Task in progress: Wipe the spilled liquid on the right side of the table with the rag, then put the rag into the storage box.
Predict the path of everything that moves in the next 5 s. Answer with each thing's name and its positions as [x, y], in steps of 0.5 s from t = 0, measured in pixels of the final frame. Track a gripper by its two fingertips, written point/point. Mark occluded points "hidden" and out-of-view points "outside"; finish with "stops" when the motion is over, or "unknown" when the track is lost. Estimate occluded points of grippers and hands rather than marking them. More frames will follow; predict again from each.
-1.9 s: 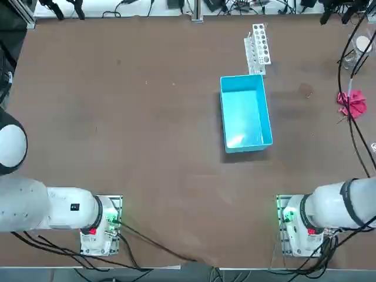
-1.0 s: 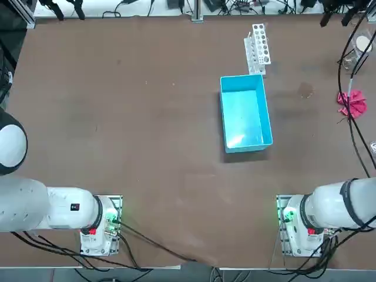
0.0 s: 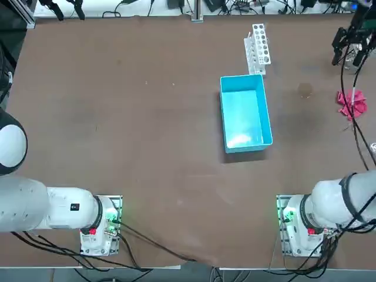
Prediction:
right gripper: [335, 64]/[356, 65] [336, 74]/[355, 72] [352, 87]/[361, 83] [361, 97]/[364, 94] [358, 103]/[363, 100] [360, 106]/[364, 103] [361, 106]/[364, 104] [361, 104]/[364, 103] [362, 103]/[365, 102] [359, 94]/[362, 94] [343, 87]/[346, 87]

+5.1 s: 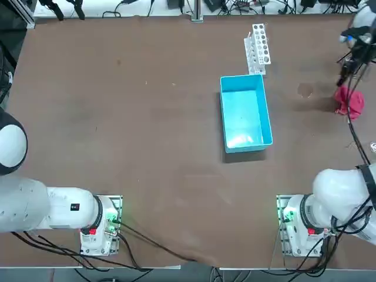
pink rag: [350, 102] [322, 97] [303, 94] [298, 93] [298, 92] [302, 92] [319, 93] [338, 96] [347, 96] [353, 94] [355, 92]
right gripper: [338, 85]/[341, 85] [298, 84]/[301, 84] [277, 79]/[280, 79] [278, 69]/[281, 70] [300, 78]/[303, 78] [320, 86]/[324, 85] [347, 89]/[350, 88] [362, 91]/[365, 90] outside outside [368, 76]/[371, 76]

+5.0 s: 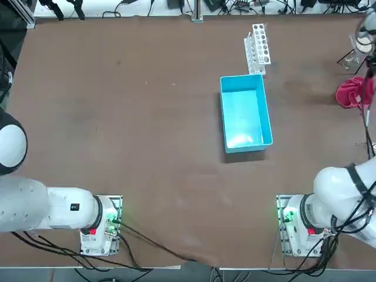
pink rag: [355, 92] [350, 93] [330, 90] [316, 88] [304, 86] [298, 86] [297, 86] [287, 88] [280, 87] [280, 88] [288, 88]
right gripper: [368, 76]/[371, 76] [341, 75]/[344, 74] [306, 76]/[310, 76] [287, 72]/[290, 72] [274, 72]/[278, 72] [272, 73]/[276, 73] [280, 72]/[283, 72] [277, 65]/[281, 65] [282, 65]/[286, 66] [294, 70]/[298, 70] [313, 75]/[317, 74]

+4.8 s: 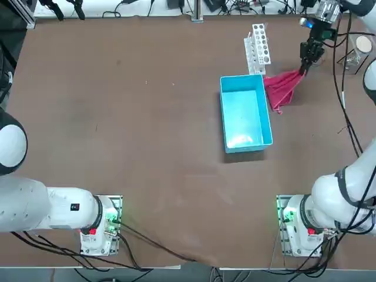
pink rag: [281, 88] [295, 88] [320, 88] [327, 88] [325, 81] [316, 68] [312, 68] [310, 69] [264, 63] [261, 73] [252, 94]
right gripper: [301, 73]/[305, 73] [325, 76]/[328, 75] [355, 79]/[358, 78] [360, 73]/[363, 72] [354, 60]/[357, 59] [337, 39]/[342, 39] [341, 36]/[347, 36] [327, 30]/[334, 30] [293, 31]/[299, 32] [274, 41]/[280, 42] [267, 41]/[281, 44]

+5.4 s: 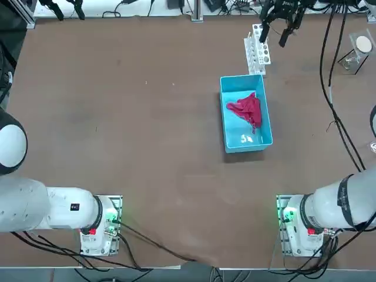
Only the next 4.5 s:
right gripper: [262, 42]/[282, 46] [277, 37]/[297, 40] [295, 29]/[316, 32] [311, 27]/[331, 29] [318, 25]/[339, 25] [321, 28]/[342, 28] [324, 32]/[345, 31] [324, 32]/[345, 32] [321, 32]/[342, 32] [317, 32]/[338, 31]

